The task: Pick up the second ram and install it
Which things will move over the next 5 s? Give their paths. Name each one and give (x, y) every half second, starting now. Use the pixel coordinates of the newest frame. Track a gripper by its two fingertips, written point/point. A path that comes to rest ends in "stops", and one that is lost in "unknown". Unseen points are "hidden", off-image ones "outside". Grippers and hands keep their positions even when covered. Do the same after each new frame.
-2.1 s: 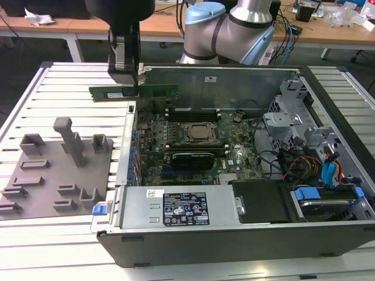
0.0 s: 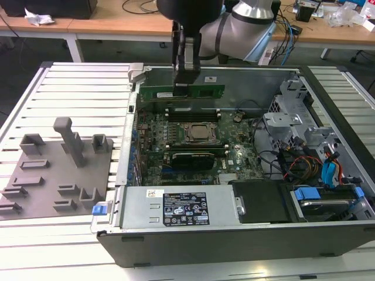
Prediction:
green RAM stick: (182, 93) (194, 92) (207, 92) (219, 92) (231, 91) (231, 92) (232, 92) (232, 93) (231, 96) (231, 99) (230, 101)
gripper: (180, 99)/(180, 100) (191, 98)/(191, 100) (202, 97)/(202, 99) (215, 97)/(215, 98) (223, 96)/(224, 98) (227, 96)/(227, 98) (226, 96)/(226, 97) (225, 97)/(226, 98) (225, 100)/(225, 102) (224, 103)/(224, 105) (223, 105)/(224, 107)

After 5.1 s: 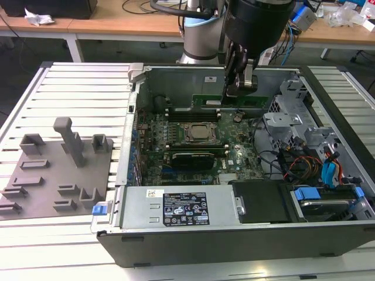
green RAM stick: (230, 101) (230, 103) (229, 104) (229, 106) (229, 107) (228, 109) (227, 111) (227, 112) (226, 114) (225, 112) (223, 113)
gripper: (223, 105)/(224, 107) (223, 106)/(223, 108) (223, 108)/(223, 109) (223, 109)/(223, 110) (222, 111)/(223, 112) (222, 113)/(222, 114) (222, 114)/(222, 116) (221, 116)/(221, 118) (221, 117)/(221, 118) (221, 116)/(221, 117) (218, 116)/(218, 118)

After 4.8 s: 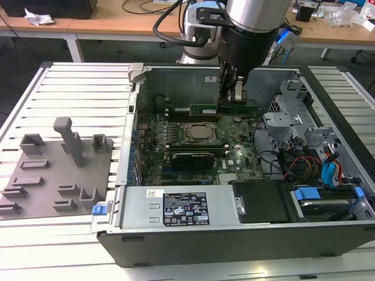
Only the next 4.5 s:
green RAM stick: (224, 111) (222, 117) (221, 121) (220, 124) (220, 126) (219, 129) (218, 130) (217, 131) stops
gripper: (219, 114)/(219, 115) (217, 120)/(217, 122) (217, 124)/(217, 125) (216, 126)/(216, 127) (216, 129)/(216, 130) (215, 132)/(215, 133) (215, 134)/(215, 136) stops

